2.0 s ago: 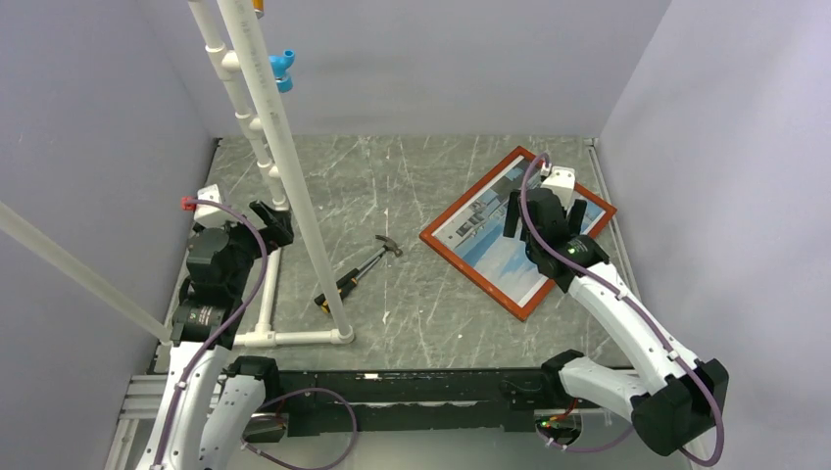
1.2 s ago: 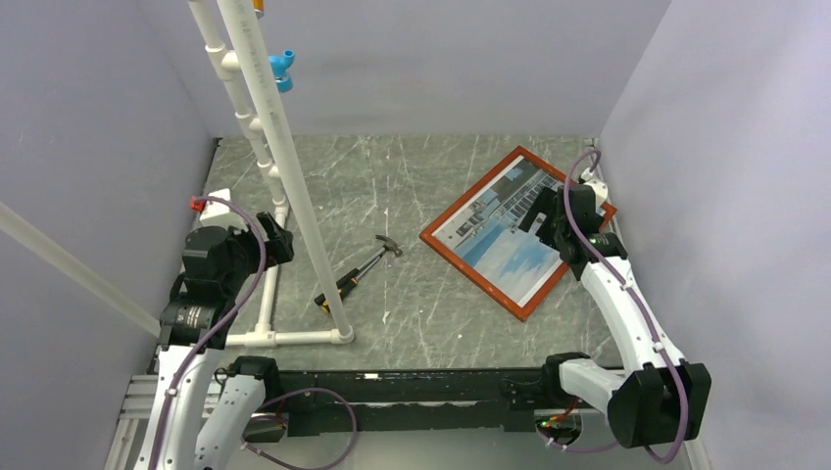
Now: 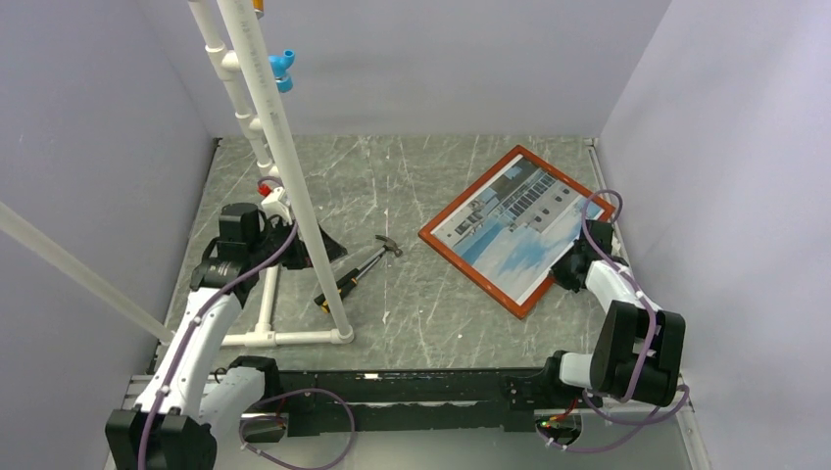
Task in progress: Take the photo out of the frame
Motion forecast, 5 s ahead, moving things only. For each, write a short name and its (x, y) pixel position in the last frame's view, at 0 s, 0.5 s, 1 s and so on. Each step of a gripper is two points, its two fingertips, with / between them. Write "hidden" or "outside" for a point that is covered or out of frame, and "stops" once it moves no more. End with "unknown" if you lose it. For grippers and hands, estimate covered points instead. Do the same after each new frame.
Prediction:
wooden picture frame: (517, 231) (513, 227) (513, 227) (513, 228) (510, 231) (501, 240) (497, 242) (496, 243) (495, 232) stops
robot's left gripper: (320, 252)/(346, 250) (349, 249)/(370, 244) (353, 258)/(374, 251) (356, 257)/(376, 248) (357, 254)/(371, 238) (376, 251)/(383, 232) (398, 253)/(405, 234) (412, 240)/(414, 236) (410, 219)/(414, 218) (413, 213)/(418, 214) (417, 216)/(423, 218)
robot's right gripper: (552, 276)/(554, 278) (516, 260)/(519, 262) (430, 236)/(442, 231) (436, 248)/(446, 241) (432, 250)/(438, 244) (425, 263)/(430, 257) (422, 263)/(427, 258) (422, 262)/(427, 257) (436, 202)/(476, 204) (451, 154)/(490, 168) (463, 163)/(501, 173)

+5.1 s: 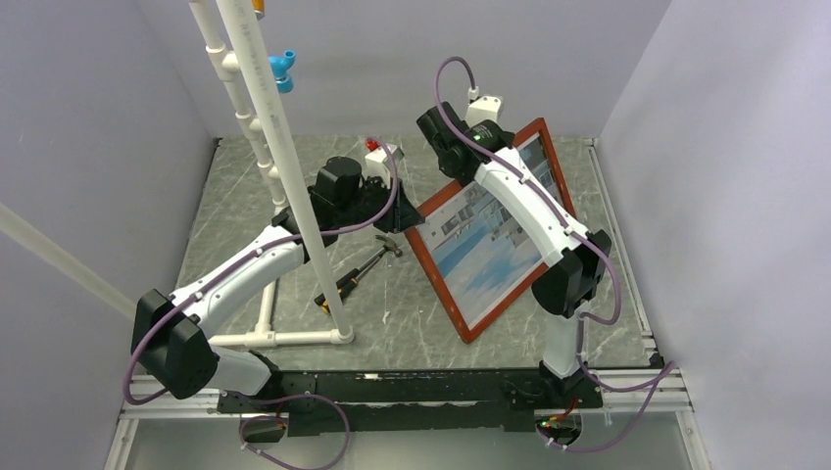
wooden picture frame: (497, 229) (499, 228) (500, 224) (489, 207) (437, 180) (426, 207) (426, 209) (426, 209) (433, 212) (450, 219) (463, 230)
black-handled hammer: (356, 271) (356, 271) (356, 271) (353, 271) (337, 272) (330, 274) stops
robot's left gripper: (418, 216)/(424, 218) (421, 217)/(426, 219) (413, 215)/(429, 222) (346, 201)/(376, 204) (320, 217)/(352, 220) (322, 229)/(353, 231) (325, 262)/(353, 263) (318, 279)/(346, 279) (316, 283)/(344, 281) stops
robot's right gripper: (464, 164)/(500, 173) (473, 171)/(496, 176) (475, 170)/(489, 173) (470, 152)/(482, 155) (461, 111)/(462, 111) (501, 159)/(506, 160) (474, 210)/(504, 209) (487, 225)/(506, 225) (502, 237)/(509, 238) (516, 266)/(522, 268) (515, 283)/(527, 289)

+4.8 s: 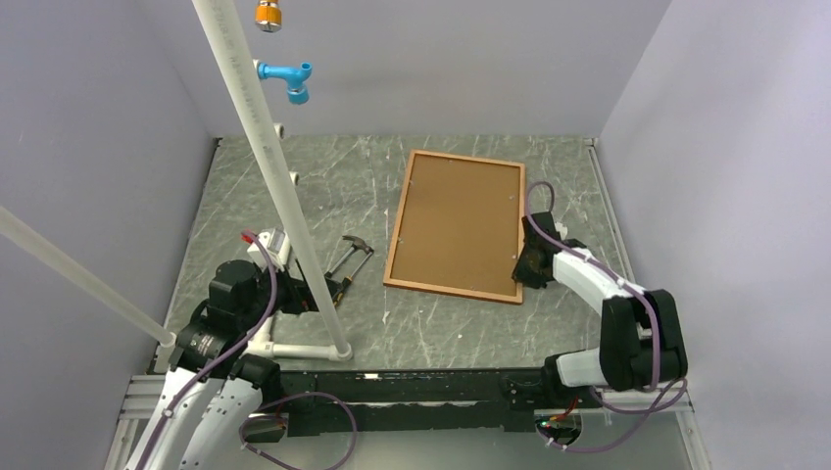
black and yellow screwdriver: (349, 282) (349, 282) (349, 282) (351, 284) (356, 287) (367, 277) (384, 272) (394, 260) (404, 248) (410, 249) (411, 257)
robot's left gripper: (312, 285)/(341, 284) (318, 291)/(347, 287) (327, 295)/(345, 294) (338, 291)/(356, 293) (350, 293)/(356, 294) (366, 278)/(373, 278) (383, 273)/(388, 272) (392, 268)/(396, 267) (408, 247)/(411, 245) (413, 254)/(415, 251) (412, 264)/(416, 261)
robot's right gripper: (518, 280)/(524, 282) (488, 270)/(514, 279) (441, 288)/(474, 287) (447, 292)/(479, 290) (451, 290)/(484, 286) (438, 294)/(468, 287) (416, 295)/(446, 292) (401, 290)/(430, 287) (393, 285)/(417, 284) (391, 283)/(411, 280) (390, 286)/(405, 283)

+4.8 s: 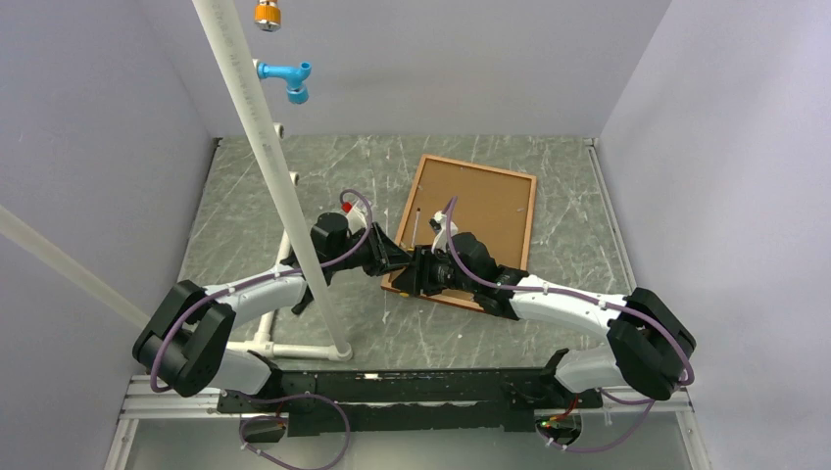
black and yellow screwdriver: (412, 254) (410, 259) (409, 264) (409, 265) (415, 261) (430, 255) (430, 261) (429, 264) (433, 257) (467, 255) (519, 265)
robot's left gripper: (412, 262)/(415, 260) (414, 263)/(418, 261) (418, 251)/(420, 249) (419, 240)/(419, 240) (418, 240)/(418, 240) (386, 245)/(398, 235) (378, 270)/(395, 266) (381, 269)/(392, 267) (385, 269)/(392, 268) (378, 274)/(392, 271) (379, 274)/(393, 271)
robot's right gripper: (392, 284)/(404, 282) (399, 287)/(407, 286) (401, 303)/(409, 301) (407, 290)/(430, 282) (411, 279)/(420, 275) (432, 275)/(442, 273) (425, 281)/(435, 279) (424, 286)/(434, 284) (426, 279)/(437, 278) (444, 259)/(455, 259) (501, 293)/(512, 297)

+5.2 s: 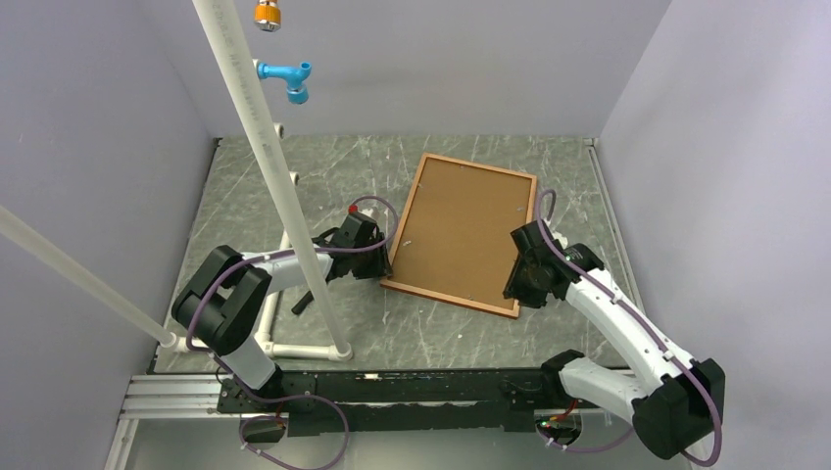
black and yellow screwdriver: (528, 277) (530, 287) (529, 289) (528, 289) (522, 286) (525, 248) (524, 224) (470, 213) (441, 214) stops
robot's right gripper: (508, 296)/(519, 301) (512, 308)/(523, 313) (506, 310)/(517, 316) (510, 310)/(521, 316) (504, 305)/(515, 310) (504, 262)/(515, 267) (512, 235)/(522, 240) (441, 229)/(450, 232) (431, 233)/(439, 236) (424, 234)/(433, 237) (417, 231)/(426, 234)

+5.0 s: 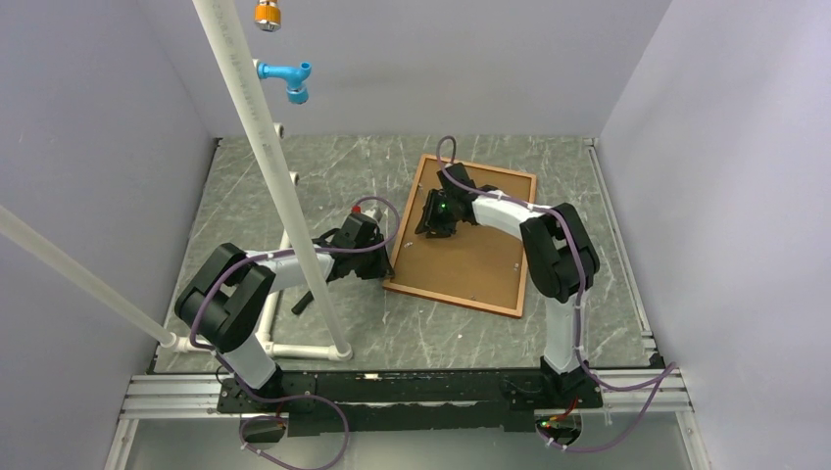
wooden picture frame: (465, 234) (463, 236) (458, 238) (452, 241) (449, 243) (449, 243) (450, 247) (455, 267) (457, 278) stops
black and yellow screwdriver: (434, 213) (449, 201) (473, 203) (495, 228) (505, 241) (503, 245) (494, 253) (456, 281) (434, 309) (430, 332) (427, 341)
robot's left gripper: (389, 275)/(393, 274) (388, 275)/(393, 274) (380, 276)/(384, 276) (359, 282)/(381, 280) (359, 301)/(379, 283) (362, 312)/(376, 291) (374, 299)/(378, 293) (363, 282)/(364, 281) (356, 266)/(357, 265) stops
robot's right gripper: (418, 232)/(427, 235) (427, 217)/(436, 221) (461, 224)/(472, 226) (493, 258)/(503, 261) (493, 263)/(503, 266) (493, 267)/(503, 270) (493, 268)/(503, 271) (461, 292)/(471, 292) (434, 342)/(443, 339) (441, 358)/(450, 354) (438, 370)/(448, 366)

